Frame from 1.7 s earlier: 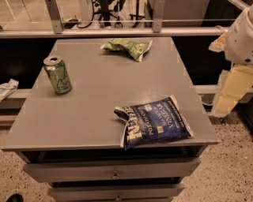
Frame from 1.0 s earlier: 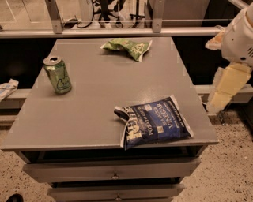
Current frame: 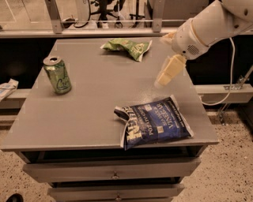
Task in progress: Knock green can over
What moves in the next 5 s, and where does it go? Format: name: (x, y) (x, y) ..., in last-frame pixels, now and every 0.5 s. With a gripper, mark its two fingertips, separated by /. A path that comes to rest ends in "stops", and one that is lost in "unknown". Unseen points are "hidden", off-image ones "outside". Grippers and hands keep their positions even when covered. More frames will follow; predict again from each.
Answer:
green soda can: (58, 75) (58, 75) (58, 75) (58, 75) (58, 75) (58, 75) (58, 75) (58, 75) (57, 74) (59, 70) (70, 65)
robot gripper: (158, 85)/(161, 40) (153, 83)/(157, 39) (132, 75)/(140, 34) (110, 70)/(118, 33) (93, 71)/(99, 37) (80, 76)/(83, 43) (68, 82)/(72, 47) (59, 86)/(62, 51) (52, 83)/(58, 55) (52, 77)/(60, 57) (62, 70)/(71, 52)

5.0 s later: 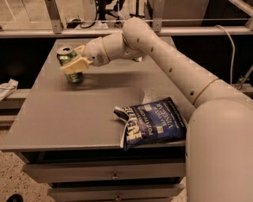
green soda can: (70, 65) (90, 63) (109, 62) (124, 61) (121, 62) (114, 62) (107, 65) (100, 66) (96, 64) (96, 62) (96, 62)
robot gripper: (62, 70)/(71, 52) (84, 69)/(90, 51) (105, 68)/(109, 51) (120, 69)/(122, 51) (118, 71)/(118, 51) (111, 72)/(112, 52) (106, 76)/(104, 53) (104, 80)/(99, 52) (105, 82)/(98, 48) (107, 83)/(99, 49) (108, 83)/(100, 50)

